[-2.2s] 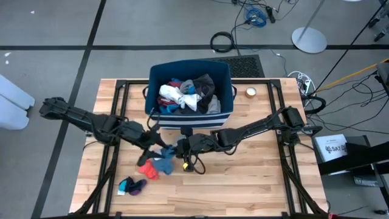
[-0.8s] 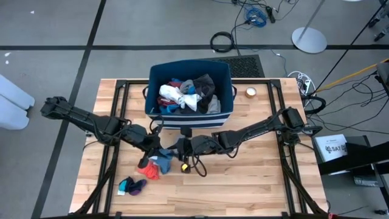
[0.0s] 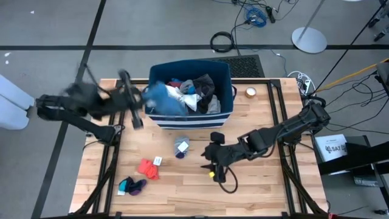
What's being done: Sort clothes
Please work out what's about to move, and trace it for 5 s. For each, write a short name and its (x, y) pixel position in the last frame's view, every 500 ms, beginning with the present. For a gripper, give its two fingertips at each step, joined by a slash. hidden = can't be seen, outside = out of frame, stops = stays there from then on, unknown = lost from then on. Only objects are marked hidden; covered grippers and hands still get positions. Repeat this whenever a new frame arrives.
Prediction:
blue cloth: (163, 99) (161, 75) (182, 83) (185, 91) (183, 94) stops
gray and purple socks: (181, 147) (181, 147) (181, 147) (181, 147) (181, 147) (181, 147) (182, 146) (184, 145) (182, 149) (184, 157) (186, 159)
robot's left gripper: (160, 94)/(161, 96) (171, 63)/(172, 64) (176, 74)/(176, 75) (178, 91)/(179, 96) (172, 73)/(175, 84) (156, 98)/(156, 108) (155, 112)/(153, 122) (159, 122)/(156, 133) (159, 127)/(155, 138) (168, 138)/(164, 149) (179, 145)/(174, 157)
robot's right gripper: (201, 165)/(201, 155) (202, 162)/(202, 153) (203, 164)/(203, 154) (190, 164)/(190, 154) (185, 157)/(185, 149) (178, 158)/(178, 150) (178, 154)/(178, 146) (183, 151)/(183, 148) (180, 151)/(180, 151) (182, 155)/(182, 155) (184, 156)/(184, 156)

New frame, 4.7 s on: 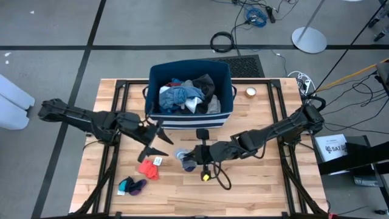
gray and purple socks: (186, 160) (186, 158) (185, 157) (185, 157) (186, 158) (187, 157) (188, 118) (188, 72) (184, 75) (180, 79) (180, 80)
robot's left gripper: (173, 144)/(168, 155) (180, 149)/(175, 160) (182, 148)/(176, 159) (186, 145)/(182, 156) (183, 154)/(182, 157) (183, 153)/(183, 154) (183, 118)/(183, 120) (184, 70)/(184, 71) (179, 73)/(180, 76) (172, 65)/(176, 75) (167, 108)/(166, 119)
robot's right gripper: (184, 156)/(184, 156) (184, 156)/(184, 156) (184, 153)/(184, 153) (183, 153)/(183, 153) (184, 152)/(184, 152) (188, 158)/(188, 150) (208, 152)/(210, 141) (211, 149)/(213, 139) stops

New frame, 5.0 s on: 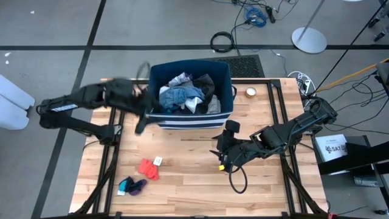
coral red socks: (149, 169) (149, 169) (150, 170) (151, 170) (151, 171) (159, 170) (178, 131) (198, 105) (214, 86) (212, 91) (213, 101)
robot's left gripper: (167, 108)/(166, 119) (167, 154)/(162, 165) (154, 156)/(152, 166) (148, 157)/(148, 166) (151, 161)/(151, 169) (159, 164)/(159, 164) (174, 127)/(174, 127) (198, 83)/(199, 84) (211, 79)/(211, 80) (203, 80)/(205, 88) (168, 96)/(167, 107)

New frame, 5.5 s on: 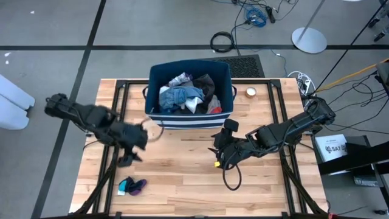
black, teal and purple socks: (132, 186) (132, 186) (132, 186) (133, 186) (141, 168) (161, 122) (163, 80) (161, 85) (165, 81) stops
robot's left gripper: (146, 149)/(143, 159) (142, 168)/(139, 179) (136, 177)/(135, 187) (136, 180)/(135, 188) (140, 172)/(140, 173) (167, 120)/(167, 121) (163, 68)/(163, 68) (163, 86)/(163, 86) (166, 78)/(168, 81) (159, 61)/(164, 68) (137, 70)/(141, 77)

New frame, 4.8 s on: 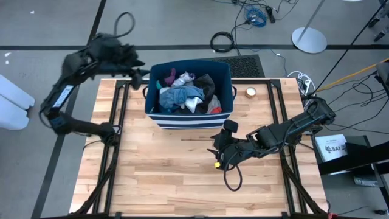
robot's left gripper: (145, 64)/(150, 71) (138, 84)/(141, 91) (145, 99)/(144, 107) (151, 109)/(150, 118) (155, 116)/(153, 124) (157, 121)/(156, 130) (158, 122)/(157, 130) (154, 116)/(155, 124) stops
robot's right gripper: (208, 148)/(211, 138) (208, 149)/(211, 138) (199, 153)/(200, 143) (209, 137)/(211, 128) (218, 143)/(218, 134) (225, 140)/(224, 132) (232, 138)/(232, 131) (235, 135)/(236, 129) (239, 132)/(240, 125) stops

